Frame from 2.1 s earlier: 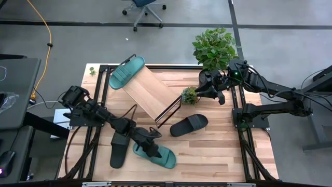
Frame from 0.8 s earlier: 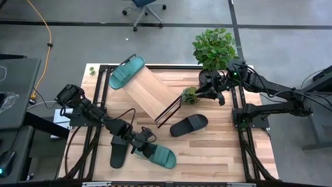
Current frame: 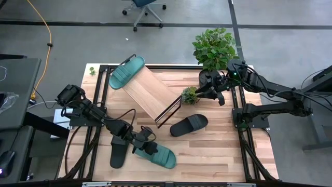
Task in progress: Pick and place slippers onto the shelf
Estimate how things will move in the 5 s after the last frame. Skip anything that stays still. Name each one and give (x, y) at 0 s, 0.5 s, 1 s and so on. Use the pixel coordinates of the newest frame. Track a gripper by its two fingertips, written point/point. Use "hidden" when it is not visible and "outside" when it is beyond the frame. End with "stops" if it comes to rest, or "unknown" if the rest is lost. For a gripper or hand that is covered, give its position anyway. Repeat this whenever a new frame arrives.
teal slipper: (155, 155) (155, 155) (155, 155) (155, 157) (155, 160) (148, 155) (139, 149) (134, 128) (132, 110) (136, 96) (137, 83)
robot's left gripper: (154, 150)/(157, 152) (156, 152)/(159, 154) (157, 154)/(159, 155) (158, 155)/(158, 155) (156, 161)/(156, 161) (152, 164)/(152, 164) (138, 148)/(138, 148) (129, 123)/(129, 123) (130, 112)/(130, 113) (133, 101)/(133, 101) (133, 88)/(133, 88)
robot's right gripper: (197, 96)/(195, 93) (197, 96)/(195, 93) (197, 96)/(195, 93) (197, 96)/(195, 93) (197, 97)/(195, 93) (197, 97)/(196, 94) (195, 99)/(193, 96) (192, 98)/(191, 95) (189, 89)/(189, 87) (188, 87)/(189, 85) (188, 84)/(189, 82)

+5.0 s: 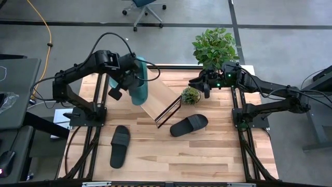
robot's left gripper: (133, 88)/(133, 88) (132, 87)/(132, 87) (133, 88)/(133, 88) (127, 92)/(127, 92) (125, 93)/(125, 93) (124, 89)/(124, 89) (124, 87)/(124, 87) (124, 85)/(123, 86) (124, 83)/(122, 85) (125, 83)/(123, 84) (127, 82)/(126, 83)

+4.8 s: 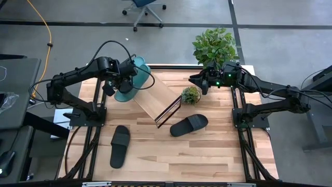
robot's left gripper: (126, 82)/(124, 83) (128, 78)/(126, 80) (132, 73)/(132, 75) (131, 91)/(131, 91) (129, 108)/(129, 108) (124, 113)/(124, 114) (135, 103)/(135, 103) (139, 98)/(139, 98) (140, 101)/(140, 101) (139, 97)/(139, 97) (142, 92)/(142, 92)
robot's right gripper: (188, 80)/(189, 77) (188, 80)/(189, 77) (188, 80)/(189, 78) (189, 86)/(189, 83) (189, 89)/(189, 86) (190, 92)/(189, 90) (189, 91)/(189, 88) stops

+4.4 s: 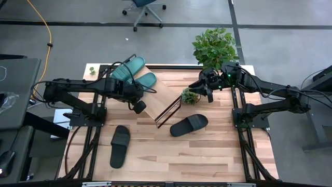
robot's left gripper: (139, 98)/(139, 98) (140, 92)/(140, 92) (143, 96)/(143, 96) (142, 96)/(142, 96) (141, 93)/(141, 93) (140, 89)/(140, 89) (142, 86)/(142, 86) (144, 88)/(144, 88) (153, 82)/(153, 82) (140, 87)/(140, 87) (134, 101)/(134, 101)
robot's right gripper: (189, 90)/(189, 87) (189, 90)/(189, 87) (189, 90)/(189, 87) (189, 90)/(189, 87) (189, 90)/(189, 87) (189, 89)/(189, 87) (189, 90)/(189, 87) (189, 90)/(189, 87) (190, 91)/(190, 88) (194, 99)/(194, 96) (197, 106)/(197, 104)

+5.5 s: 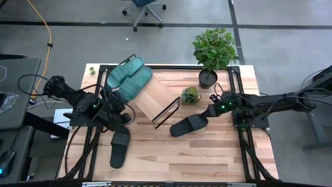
black slipper: (189, 125) (189, 125) (189, 125) (187, 125) (187, 127) (187, 128) (179, 116) (167, 106) (159, 101) (155, 95) (154, 90)
robot's left gripper: (128, 101)/(128, 101) (126, 99)/(126, 99) (126, 100)/(126, 100) (125, 100)/(125, 100) (124, 100)/(124, 100) (123, 98)/(123, 98) stops
robot's right gripper: (199, 116)/(201, 116) (197, 119)/(201, 120) (193, 120)/(197, 121) (191, 120)/(192, 120) (192, 124)/(193, 124) (196, 125)/(196, 125) (187, 112)/(187, 112) (175, 101)/(175, 101) (166, 95)/(166, 95) (161, 90)/(162, 90) (160, 86)/(160, 86)

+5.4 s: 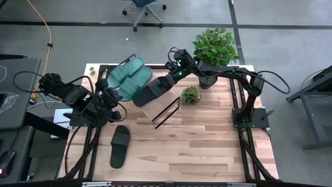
robot's left gripper: (123, 97)/(123, 98) (123, 97)/(123, 97) (123, 97)/(123, 97) (123, 97)/(123, 97) (123, 97)/(123, 97) (123, 97)/(123, 97) (123, 97)/(123, 97) (132, 95)/(132, 95) (136, 89)/(136, 89) (126, 99)/(126, 99) (127, 108)/(127, 108)
robot's right gripper: (159, 87)/(159, 87) (158, 86)/(158, 86) (158, 85)/(158, 85) (157, 88)/(159, 86) (157, 86)/(159, 84) (158, 84)/(161, 82) (159, 83)/(162, 81) (164, 89)/(166, 86) (169, 91)/(169, 91) (167, 89)/(167, 89) (165, 85)/(165, 85)

